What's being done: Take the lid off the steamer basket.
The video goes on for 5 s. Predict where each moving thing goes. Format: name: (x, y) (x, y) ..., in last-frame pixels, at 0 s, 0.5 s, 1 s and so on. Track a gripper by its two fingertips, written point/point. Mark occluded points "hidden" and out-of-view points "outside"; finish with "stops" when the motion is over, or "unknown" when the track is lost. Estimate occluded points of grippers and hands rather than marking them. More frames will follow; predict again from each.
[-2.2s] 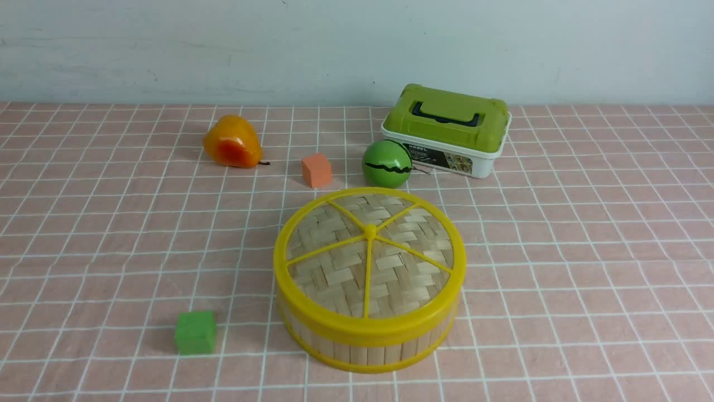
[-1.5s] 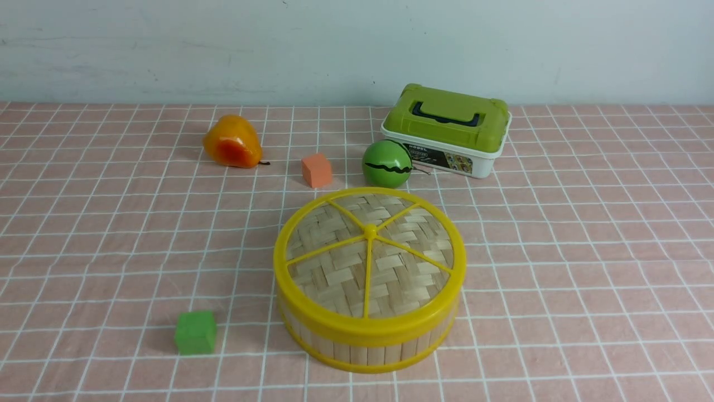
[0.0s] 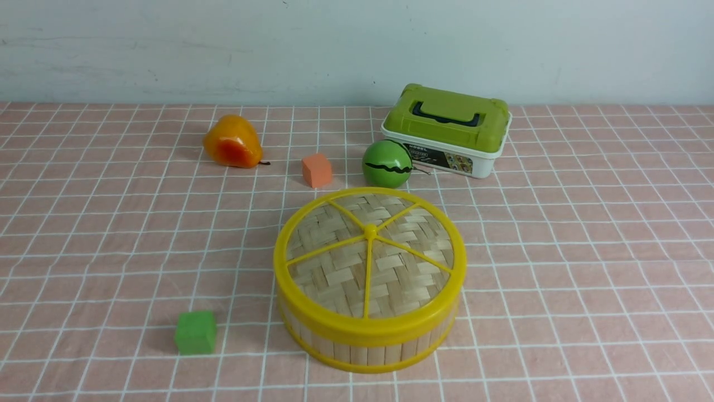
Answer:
woven steamer lid with yellow rim: (370, 262) (370, 262) (370, 262) (370, 262) (370, 262) (372, 255) (418, 211) (580, 183) (604, 286) (587, 301) (586, 301)
robot's right gripper: outside outside (684, 190)/(686, 189) (442, 188)/(446, 184) (360, 231)/(389, 210) (367, 239)/(376, 233) (393, 159)/(400, 154) (611, 170)/(620, 166) (602, 258)/(610, 257) (576, 281)/(596, 278) (623, 136)/(652, 133)

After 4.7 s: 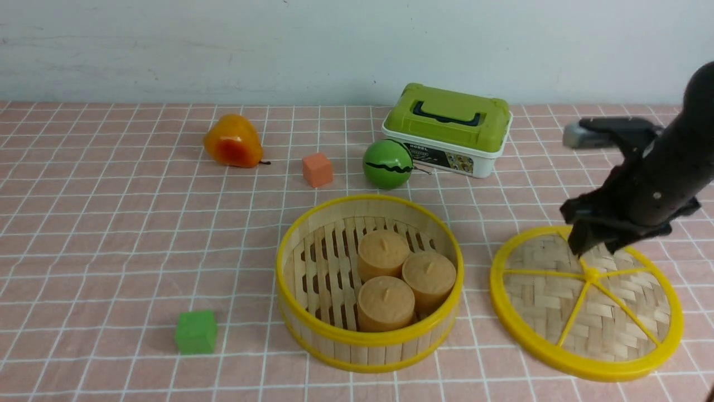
robot's right gripper: (572, 258)/(601, 255) (700, 125)/(713, 122) outside outside outside outside outside outside stops

